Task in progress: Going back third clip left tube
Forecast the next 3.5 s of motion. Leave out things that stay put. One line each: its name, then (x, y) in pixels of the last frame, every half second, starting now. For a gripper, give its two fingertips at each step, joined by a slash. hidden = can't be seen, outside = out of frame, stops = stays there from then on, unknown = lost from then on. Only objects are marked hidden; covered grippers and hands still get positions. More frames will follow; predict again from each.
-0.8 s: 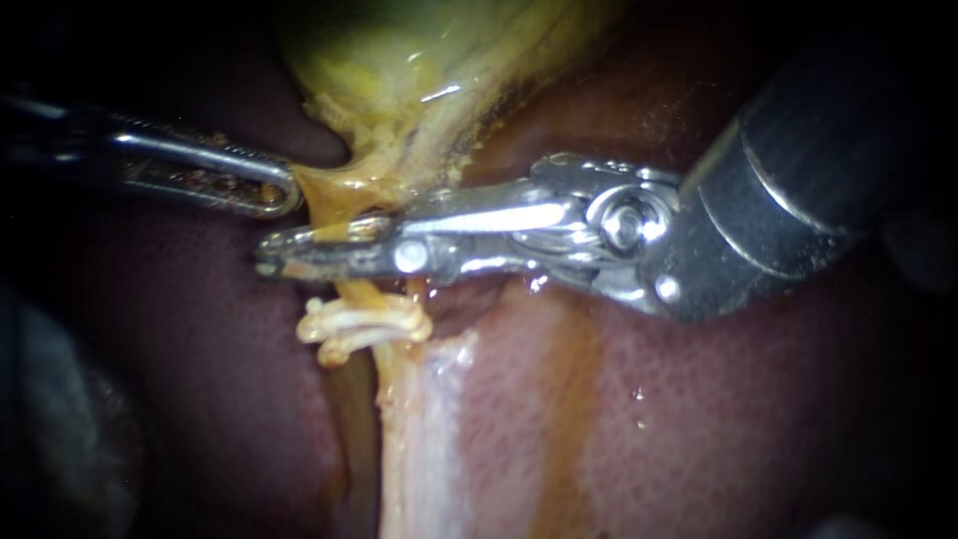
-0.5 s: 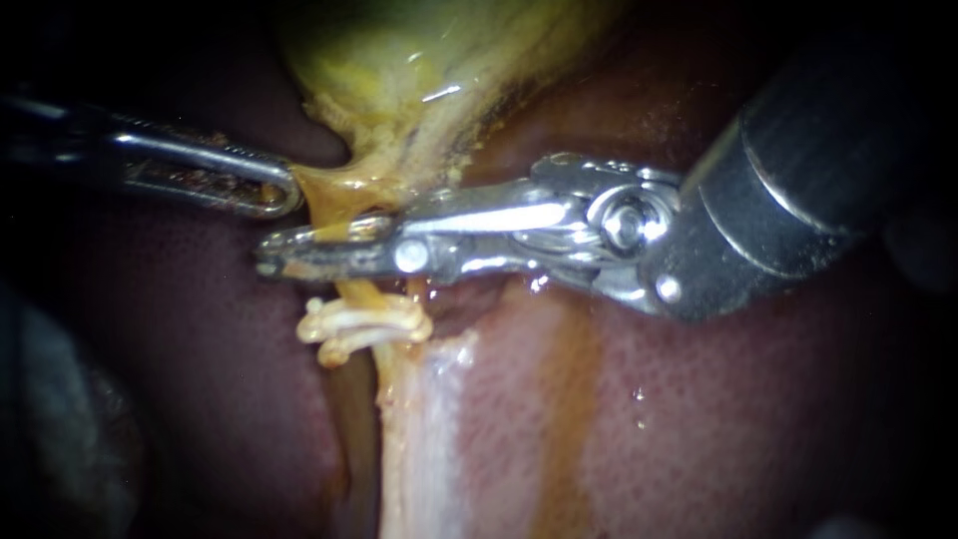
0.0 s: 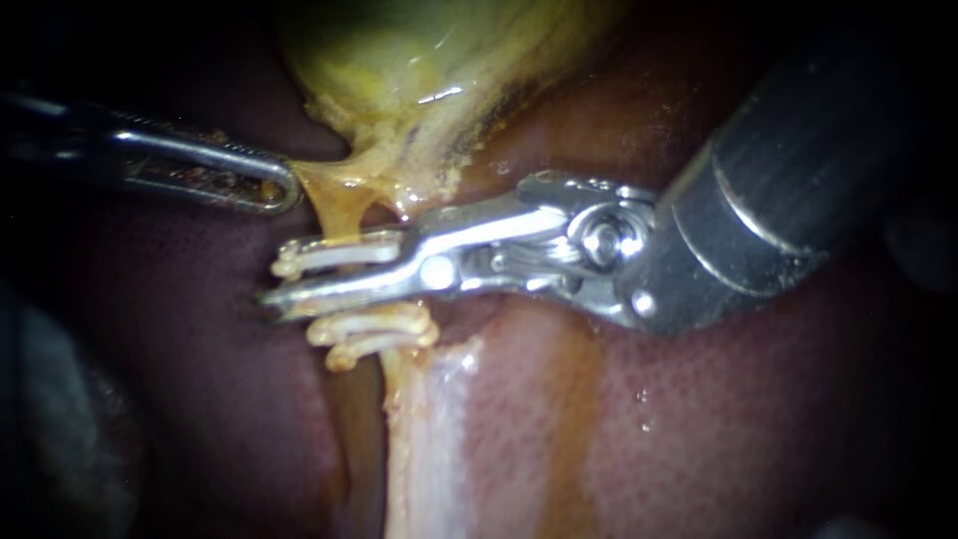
white surgical clip: (337, 258) (347, 234) (346, 247) (346, 247) (346, 247) (363, 261) (385, 278) (398, 289)
yellowish duct tube: (362, 284) (371, 277) (370, 279) (370, 279) (370, 279) (383, 290) (400, 305) (410, 314)
left gripper: (295, 183)/(290, 198) (296, 178)/(292, 193) (296, 178)/(292, 193) (296, 178)/(292, 193) (296, 178)/(292, 193) (321, 193)/(316, 208) (351, 211)/(346, 226) (370, 222)/(364, 237)
right gripper: (281, 252)/(260, 301) (332, 207)/(311, 271) (415, 214)/(407, 305) (494, 233)/(493, 331) (574, 252)/(579, 357) (598, 252)/(605, 360) (609, 247)/(616, 357) (615, 244)/(623, 355)

